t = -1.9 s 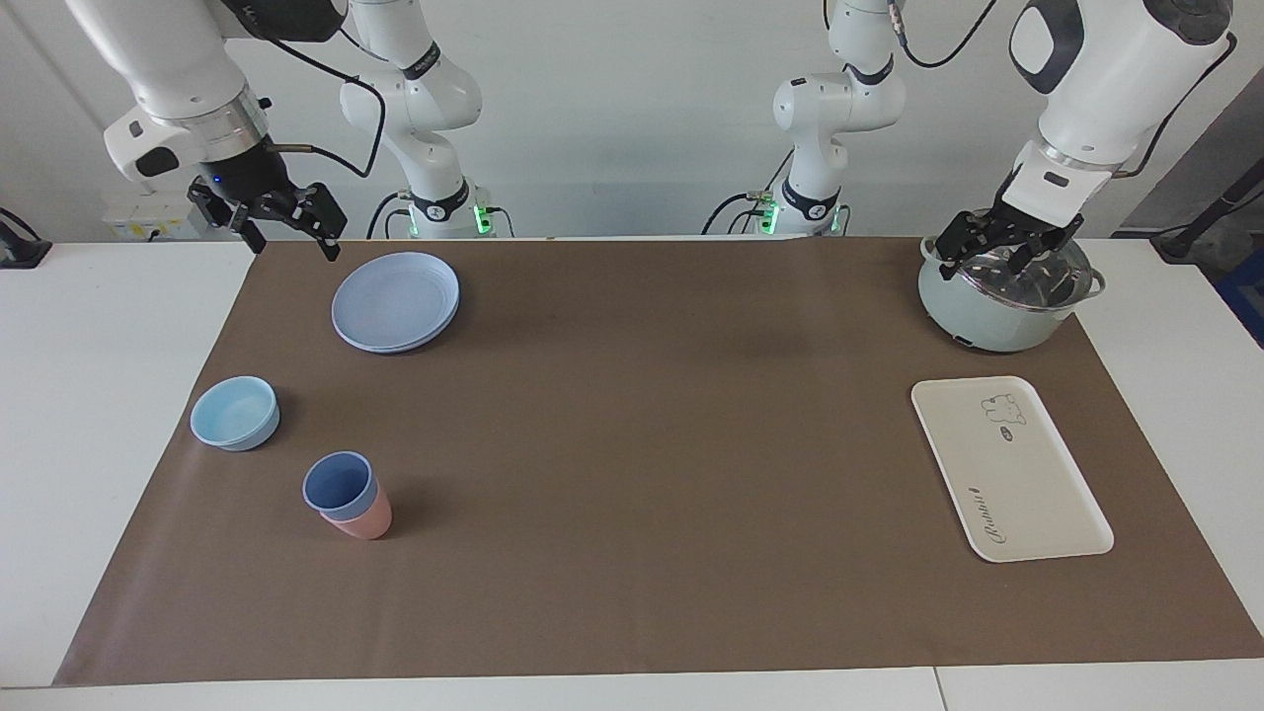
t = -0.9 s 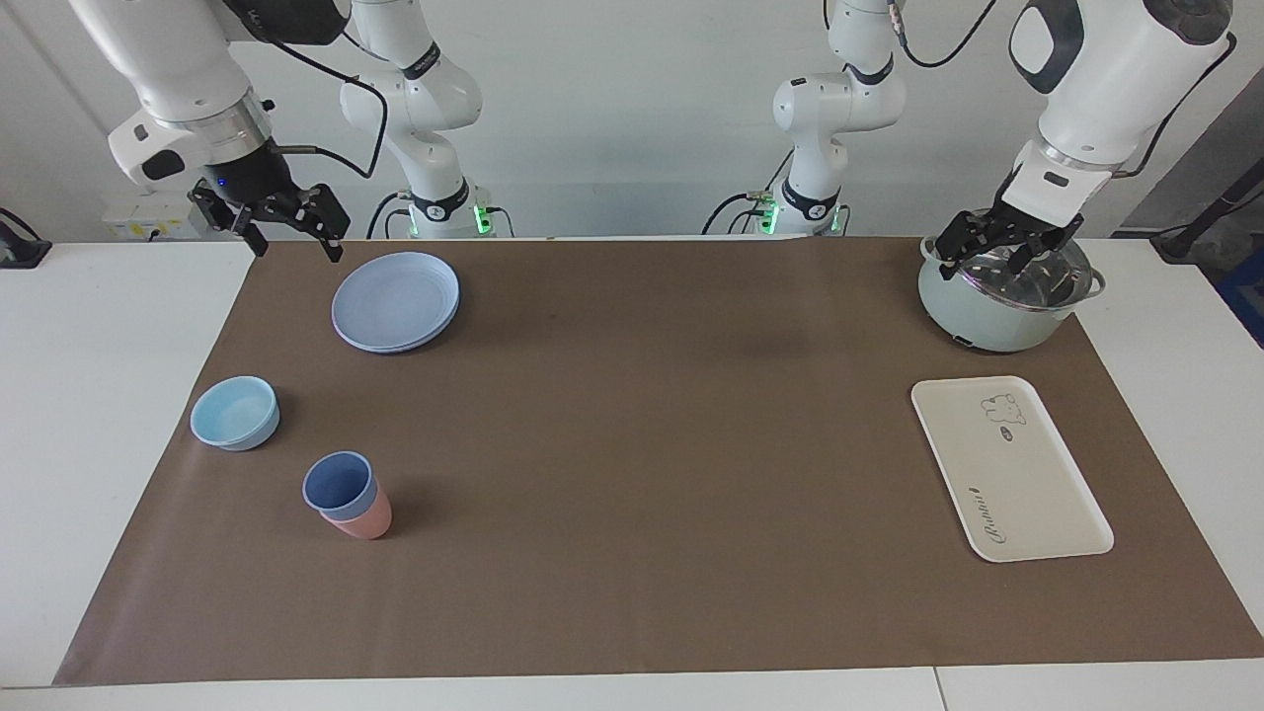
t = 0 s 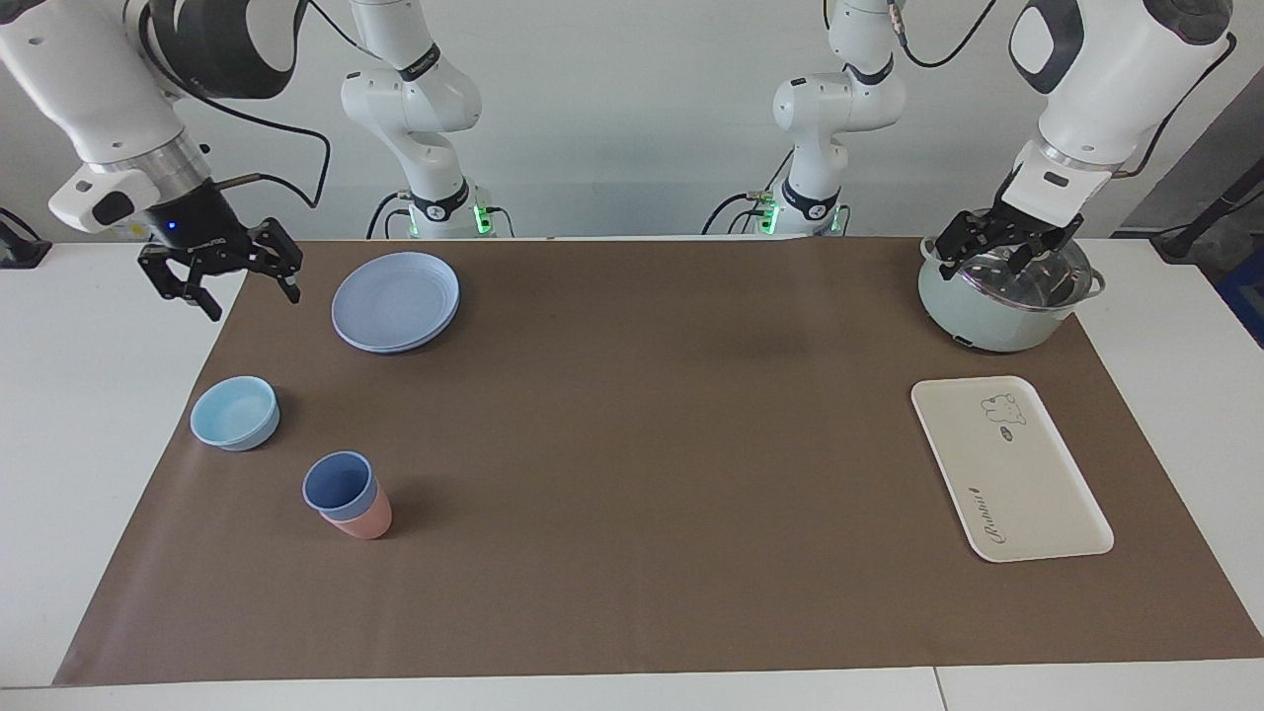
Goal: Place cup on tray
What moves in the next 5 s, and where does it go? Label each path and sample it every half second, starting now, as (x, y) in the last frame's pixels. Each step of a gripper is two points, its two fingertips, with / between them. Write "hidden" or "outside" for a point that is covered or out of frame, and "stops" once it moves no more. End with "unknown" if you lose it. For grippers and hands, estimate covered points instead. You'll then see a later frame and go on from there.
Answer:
robot's right gripper: (218, 360)/(289, 330) (243, 444)/(298, 398) (294, 480)/(339, 431) (289, 497)/(337, 448) (299, 510)/(346, 461) (308, 517)/(356, 468) (315, 525)/(365, 475) (325, 526)/(373, 476) (342, 529)/(390, 479) (352, 530)/(399, 480) (355, 530)/(397, 485)

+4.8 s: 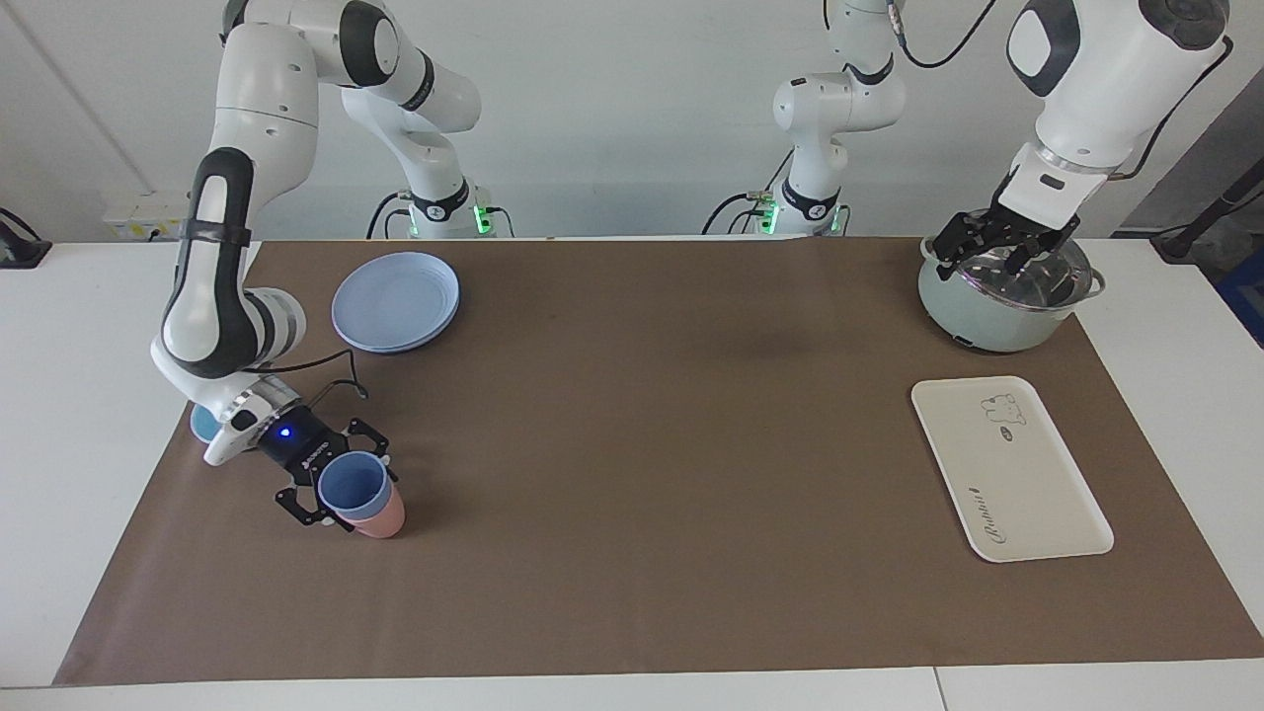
blue cup: (361, 492) (353, 481) (365, 437) (429, 383) (499, 341) (553, 304) (556, 303) (559, 301) (562, 299) (594, 302) (732, 331)
pink cup: (369, 502) (361, 492) (367, 448) (419, 393) (479, 350) (525, 310) (526, 309) (529, 307) (532, 306) (532, 307) (523, 315)
robot's left gripper: (946, 274)/(1009, 268) (946, 274)/(1009, 268) (941, 288)/(1005, 283) (897, 300)/(936, 301) (754, 339)/(781, 343) (640, 323)/(678, 332) (580, 288)/(622, 302) (582, 289)/(602, 296) (599, 300)/(603, 301) (617, 300)/(620, 301) (766, 328)/(769, 329)
robot's right gripper: (355, 530)/(398, 484) (349, 530)/(392, 486) (343, 478)/(387, 431) (422, 418)/(463, 373) (503, 354)/(538, 313) (527, 340)/(557, 300) stops

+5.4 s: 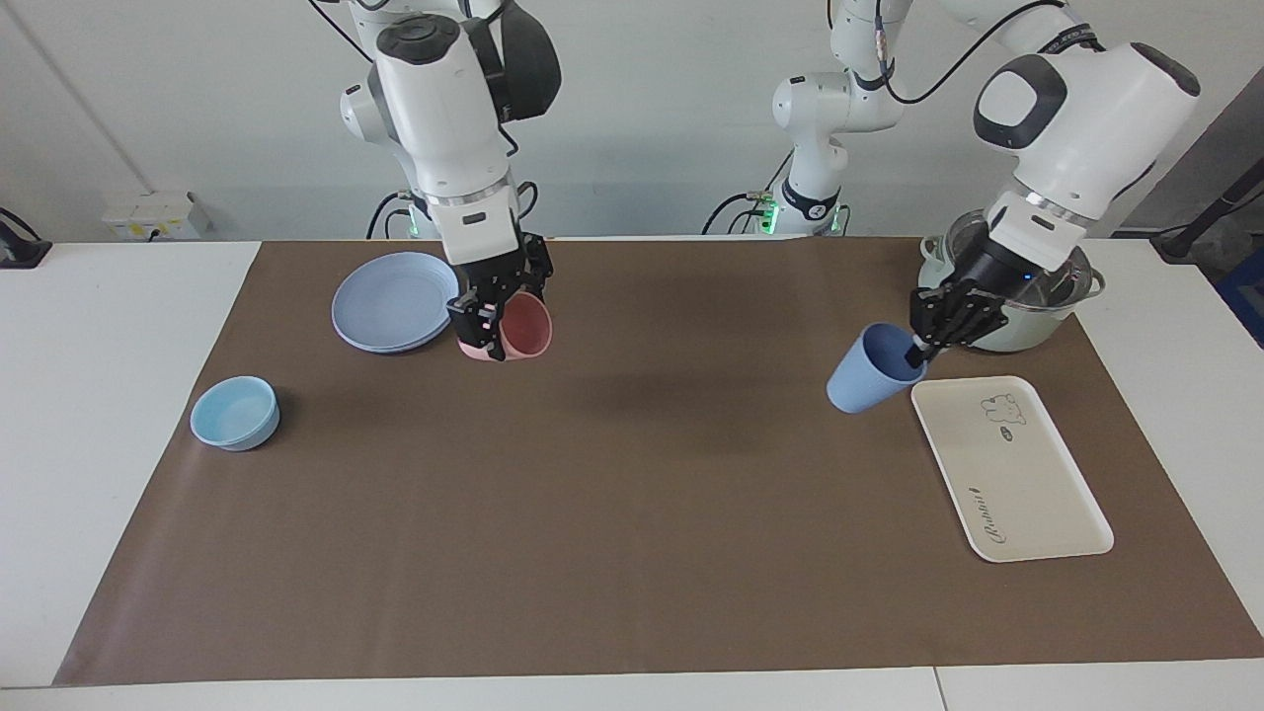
blue cup: (875, 369) (1011, 389) (1031, 424) (1034, 442) stops
pink cup: (506, 328) (418, 374) (383, 444) (359, 495) stops
robot's left gripper: (911, 362)/(915, 362) (1050, 380)/(1054, 381) (1071, 423)/(1075, 423) (1067, 432)/(1071, 432) (1057, 432)/(1059, 432) (1054, 429)/(1060, 428) (1064, 420)/(1100, 413) (1042, 373)/(1095, 366) (967, 281)/(1034, 281) (926, 270)/(990, 266) (943, 273)/(1005, 266)
robot's right gripper: (500, 358)/(537, 318) (402, 407)/(450, 361) (358, 485)/(402, 435) (350, 521)/(392, 474) (348, 514)/(387, 469) (344, 515)/(389, 466) (344, 515)/(390, 465) (331, 510)/(379, 458) (302, 445)/(357, 389) (308, 369)/(375, 328) (254, 308)/(330, 295)

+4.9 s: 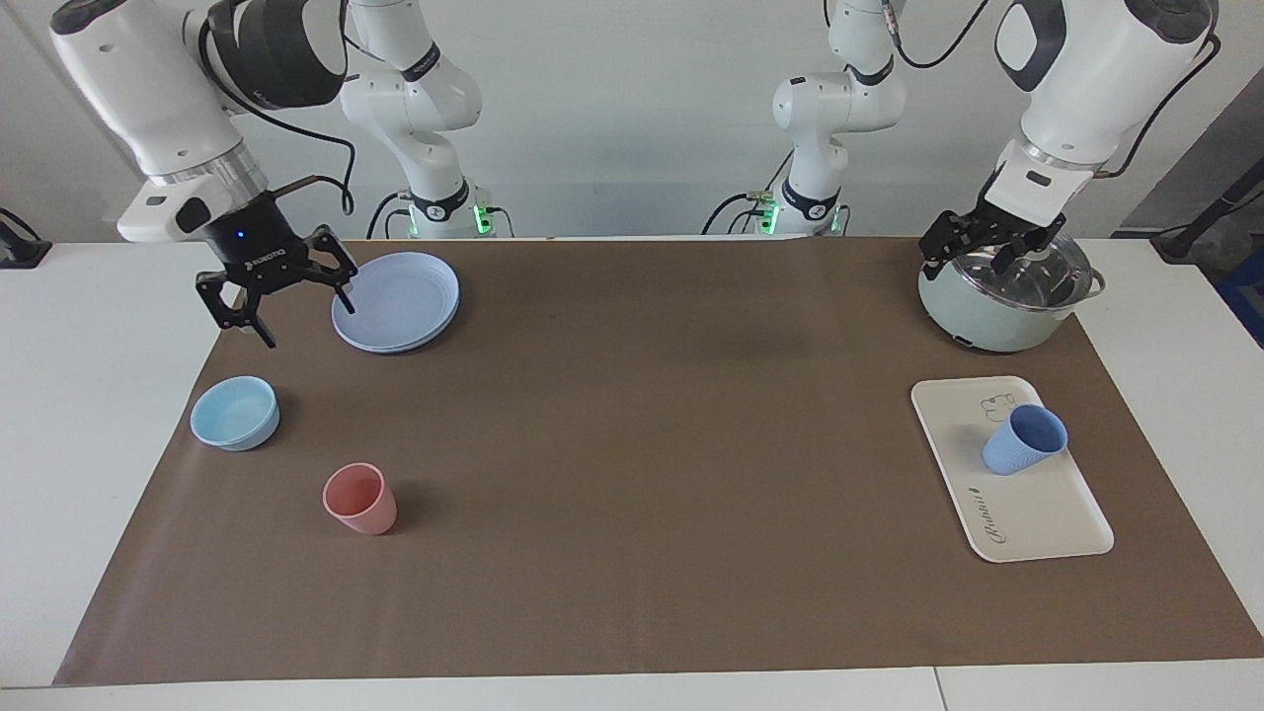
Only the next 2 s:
robot's right gripper: (262, 326)/(337, 304) (244, 253)/(318, 248) (230, 239)/(307, 237) (240, 239)/(315, 238) (244, 239)/(318, 238)

